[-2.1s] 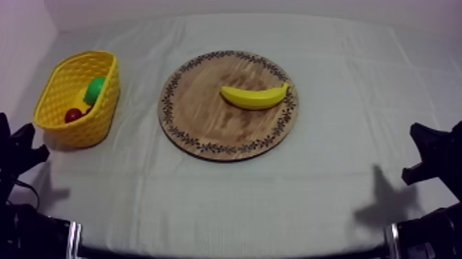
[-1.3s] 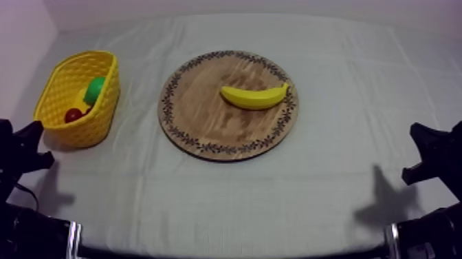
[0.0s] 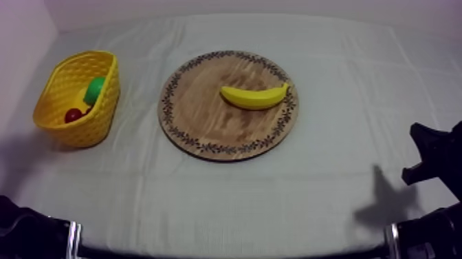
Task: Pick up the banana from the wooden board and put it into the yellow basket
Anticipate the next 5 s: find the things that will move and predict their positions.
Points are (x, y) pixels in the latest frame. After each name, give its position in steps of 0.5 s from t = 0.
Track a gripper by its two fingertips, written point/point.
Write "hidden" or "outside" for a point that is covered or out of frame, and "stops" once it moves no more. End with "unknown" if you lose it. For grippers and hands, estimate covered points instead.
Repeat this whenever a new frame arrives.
yellow banana: (255, 98) (255, 98) (255, 98) (255, 98) (255, 98) (255, 98) (255, 98) (255, 97) (254, 94) (253, 91) (239, 76)
robot's left gripper: outside outside outside (237, 4)/(237, 4) (239, 26)/(242, 30) (217, 18)/(232, 57) (217, 37)/(228, 77) (229, 63)/(238, 98) (237, 76)/(246, 108) (240, 81)/(246, 105) (243, 82)/(247, 96)

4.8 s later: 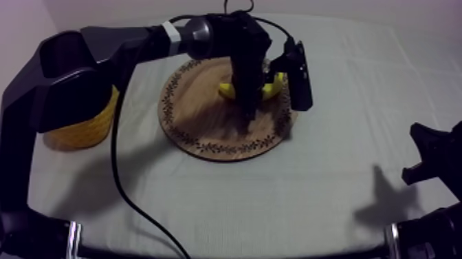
yellow banana: (252, 89) (219, 58) (186, 26) (141, 39) (96, 51) (51, 64) (56, 84) (64, 96) (72, 102) (77, 108) (80, 106)
robot's left gripper: (243, 86)/(246, 100) (235, 64)/(240, 78) (176, 29)/(184, 42) outside/(104, 4) (55, 18)/(68, 19) (48, 59)/(62, 58) (52, 87)/(65, 87) (56, 95)/(69, 95) (46, 89)/(79, 88) (49, 72)/(72, 71) (47, 37)/(48, 37)

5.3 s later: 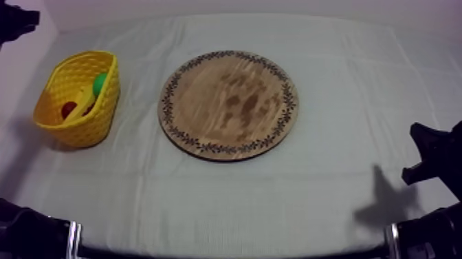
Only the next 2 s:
robot's left gripper: (28, 26)/(28, 26) (5, 58)/(5, 58) (18, 100)/(18, 100) (34, 116)/(34, 116) (43, 125)/(43, 125)

